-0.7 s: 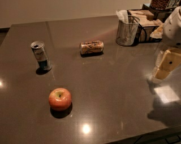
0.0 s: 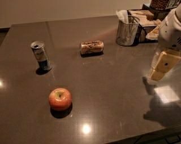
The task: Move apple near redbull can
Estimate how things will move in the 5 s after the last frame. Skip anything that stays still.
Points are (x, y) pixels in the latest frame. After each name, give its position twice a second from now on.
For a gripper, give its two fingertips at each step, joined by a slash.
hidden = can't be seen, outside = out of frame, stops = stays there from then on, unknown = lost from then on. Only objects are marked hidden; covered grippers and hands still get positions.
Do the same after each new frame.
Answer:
red apple: (60, 99) (60, 99) (60, 99) (60, 99) (60, 99) (60, 99) (60, 99) (60, 100) (62, 91) (66, 77) (68, 66)
robot gripper: (151, 82)/(147, 37) (138, 89)/(133, 43) (123, 96)/(118, 51) (106, 104)/(101, 58) (91, 113)/(86, 65) (76, 121)/(73, 72) (62, 130)/(59, 79) (55, 121)/(53, 88) (57, 104)/(57, 81) (60, 88)/(62, 69) (62, 75)/(65, 59)

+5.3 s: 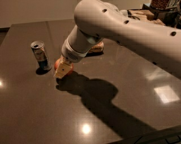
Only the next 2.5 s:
red apple: (64, 67) (58, 69) (52, 71) stops
robot gripper: (58, 76)/(61, 60) (51, 78)/(56, 62) (44, 80)/(49, 64) (44, 81)/(49, 64) (43, 84)/(49, 60) (42, 87)/(49, 56)

